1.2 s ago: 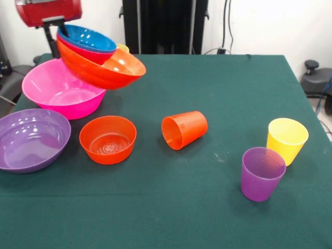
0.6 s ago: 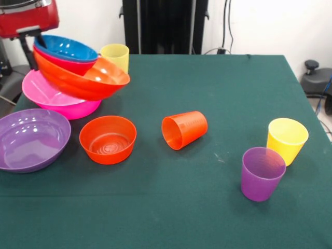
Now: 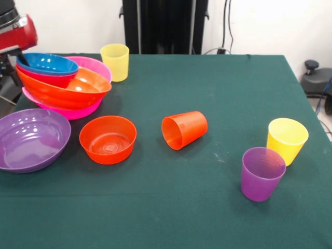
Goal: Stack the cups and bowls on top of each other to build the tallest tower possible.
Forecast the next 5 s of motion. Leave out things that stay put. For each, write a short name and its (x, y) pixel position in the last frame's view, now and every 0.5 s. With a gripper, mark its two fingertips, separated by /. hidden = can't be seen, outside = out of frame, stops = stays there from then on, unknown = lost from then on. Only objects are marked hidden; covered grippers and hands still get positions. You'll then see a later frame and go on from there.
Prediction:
small blue bowl: (47, 67) (28, 63) (24, 58) (31, 57) (39, 59) (48, 69) (59, 78) (71, 79) (99, 82) (115, 82) (124, 81)
small pinkish-red bowl: (47, 73) (27, 68) (23, 63) (31, 61) (38, 63) (47, 73) (58, 82) (70, 83) (98, 85) (114, 86) (123, 85)
wide orange bowl: (63, 86) (45, 81) (40, 75) (45, 73) (52, 75) (61, 85) (71, 91) (83, 92) (110, 95) (125, 95) (133, 94)
large pink bowl: (66, 88) (66, 88) (66, 88) (66, 88) (66, 88) (67, 88) (70, 88) (82, 89) (109, 92) (125, 93) (133, 93)
gripper: (28, 82)/(25, 83) (10, 77)/(7, 77) (11, 70)/(9, 71) (19, 70)/(17, 70) (26, 72)/(24, 73) (42, 87)/(40, 88) (46, 91)/(44, 92) (63, 93)/(61, 93) (92, 94)/(90, 95) (102, 92)/(100, 92) (113, 88)/(111, 88)

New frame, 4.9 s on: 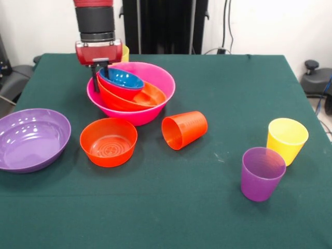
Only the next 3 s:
small blue bowl: (121, 81) (133, 79) (142, 76) (153, 71) (162, 71) (161, 69) (159, 64)
small pinkish-red bowl: (120, 86) (132, 84) (141, 81) (151, 76) (161, 77) (160, 76) (158, 71)
wide orange bowl: (131, 94) (141, 92) (149, 89) (159, 85) (157, 82) (153, 80) (151, 77)
large pink bowl: (131, 93) (142, 92) (150, 90) (161, 86) (158, 85) (156, 84) (155, 84)
gripper: (108, 90)/(106, 90) (118, 86)/(116, 86) (127, 82)/(125, 82) (140, 77)/(138, 77) (151, 74)/(136, 74) (152, 71)/(137, 71) (146, 59)/(131, 59)

